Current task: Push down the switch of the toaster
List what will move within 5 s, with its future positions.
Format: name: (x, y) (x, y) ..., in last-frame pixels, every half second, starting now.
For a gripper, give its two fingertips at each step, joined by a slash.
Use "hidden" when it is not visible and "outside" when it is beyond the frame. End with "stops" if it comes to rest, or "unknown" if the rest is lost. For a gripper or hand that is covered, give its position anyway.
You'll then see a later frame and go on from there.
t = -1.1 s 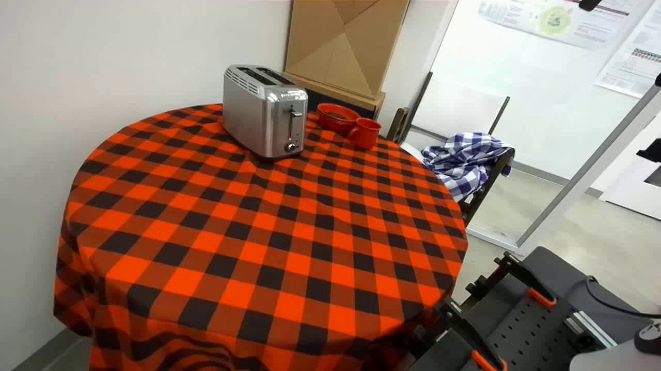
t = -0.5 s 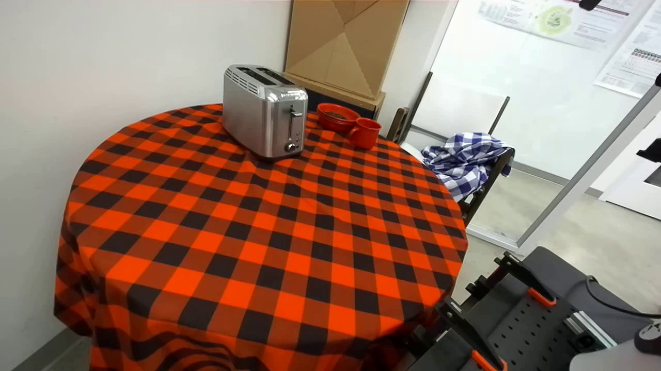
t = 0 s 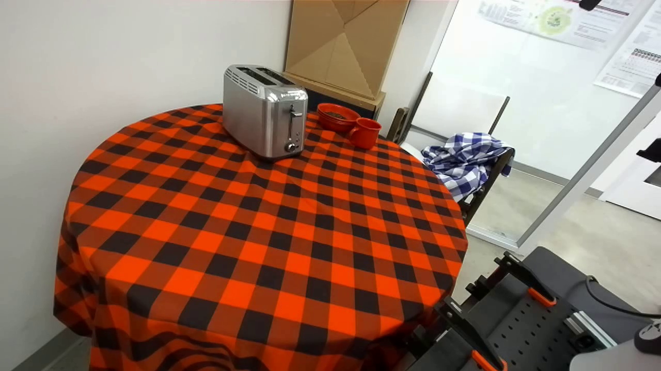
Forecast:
black robot gripper: (584, 8)/(588, 10) (572, 8)/(576, 10) (560, 8)/(564, 10) outside outside outside (344, 5)/(348, 6) (325, 31)/(330, 32) (310, 56)/(314, 57) (300, 79)/(304, 80) (294, 101)/(298, 101)

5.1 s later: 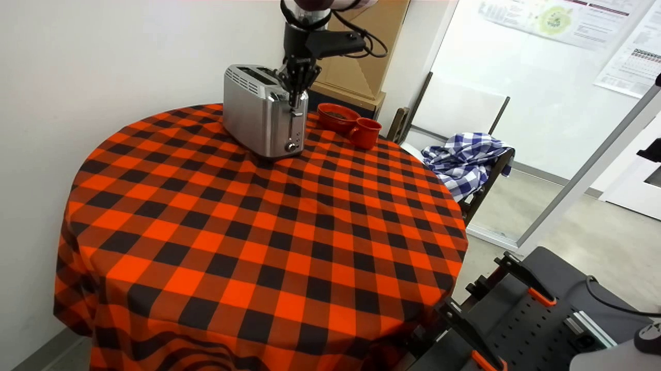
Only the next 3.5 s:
toaster lever switch: (296, 113) (295, 121) (294, 131) (293, 138) stops
black robot gripper: (292, 107)/(296, 107) (290, 119)/(294, 118) (288, 130)/(292, 129) (287, 137)/(291, 136) (289, 137)/(295, 136) (294, 134)/(310, 131) (317, 93)/(340, 93) (348, 38)/(376, 43)

